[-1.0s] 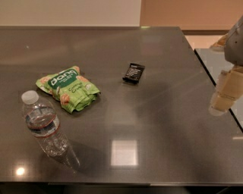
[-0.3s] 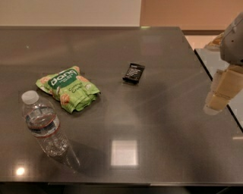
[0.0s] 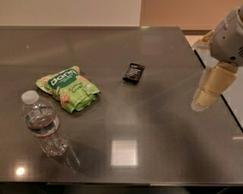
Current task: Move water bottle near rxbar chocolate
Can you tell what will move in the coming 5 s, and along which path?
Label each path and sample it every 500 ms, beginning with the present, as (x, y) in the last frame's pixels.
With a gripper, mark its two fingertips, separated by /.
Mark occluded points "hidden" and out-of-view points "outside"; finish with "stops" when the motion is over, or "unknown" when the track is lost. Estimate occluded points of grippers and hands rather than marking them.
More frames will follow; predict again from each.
robot gripper: (196, 108)/(194, 46) (167, 103)/(167, 44) (138, 102)/(140, 44) (120, 106)/(119, 48) (101, 111)/(98, 53) (84, 121)/(78, 60) (69, 132)/(61, 69) (57, 142)/(48, 78) (45, 151)/(35, 86) (32, 138)/(34, 95) (30, 128)/(37, 97)

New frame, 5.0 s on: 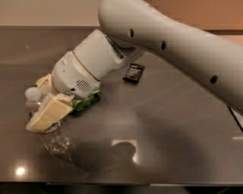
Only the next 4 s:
clear plastic water bottle: (48, 122) (70, 107) (95, 87) (113, 73) (126, 67) (134, 66) (140, 66) (144, 65) (147, 64)
robot gripper: (30, 128)/(37, 97) (54, 108)/(61, 82) (83, 84)/(89, 62) (103, 68)/(109, 49) (117, 62)/(123, 45) (126, 61)/(133, 46) (132, 61)/(139, 46) (136, 66)/(143, 44) (139, 72)/(146, 41)

